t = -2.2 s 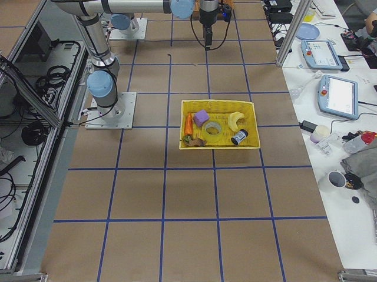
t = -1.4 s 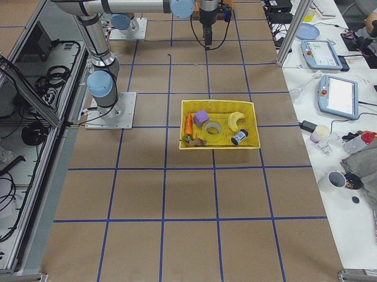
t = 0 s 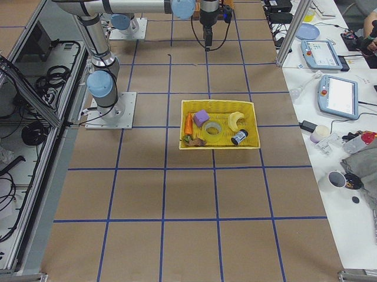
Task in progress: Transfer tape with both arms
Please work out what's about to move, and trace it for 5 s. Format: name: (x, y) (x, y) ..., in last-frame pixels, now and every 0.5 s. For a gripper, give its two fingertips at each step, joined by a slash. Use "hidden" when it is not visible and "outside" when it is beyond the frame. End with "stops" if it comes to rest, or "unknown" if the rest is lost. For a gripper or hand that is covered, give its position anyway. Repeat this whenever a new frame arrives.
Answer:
yellow tape roll: (212, 130) (212, 130) (212, 130) (212, 130) (212, 130) (212, 130) (212, 130) (217, 122) (224, 105) (224, 72) (212, 60)
robot's right gripper: (206, 39)/(207, 51) (207, 40)/(209, 52) (214, 48)/(216, 60) (219, 84)/(227, 98) (216, 116)/(225, 129) (213, 129)/(221, 141) (214, 136)/(217, 141) (220, 132)/(222, 135) (232, 103)/(234, 106) (228, 71)/(229, 73) (211, 60)/(211, 62)

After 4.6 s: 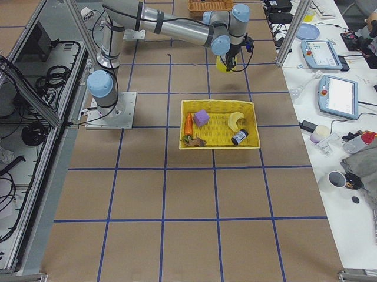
yellow tape roll: (224, 63) (208, 59) (195, 58) (188, 62) (188, 63) (188, 63) (188, 63) (188, 63) (188, 63) hidden hidden
robot's left gripper: outside/(203, 2) outside/(204, 2) outside/(204, 3) outside/(204, 3) outside/(204, 6) (204, 6)/(205, 13) (202, 26)/(202, 33) (195, 44)/(195, 52) (190, 50)/(190, 58) (189, 55)/(189, 58) (196, 46)/(196, 48)
robot's right gripper: (225, 66)/(226, 68) (207, 60)/(207, 62) (194, 62)/(194, 64) (187, 65)/(188, 67) (194, 54)/(195, 63) (203, 44)/(204, 54) (203, 38)/(204, 49) stops

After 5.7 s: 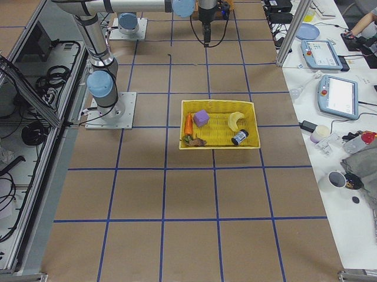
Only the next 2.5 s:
robot's left gripper: outside/(210, 0) outside outside outside outside outside

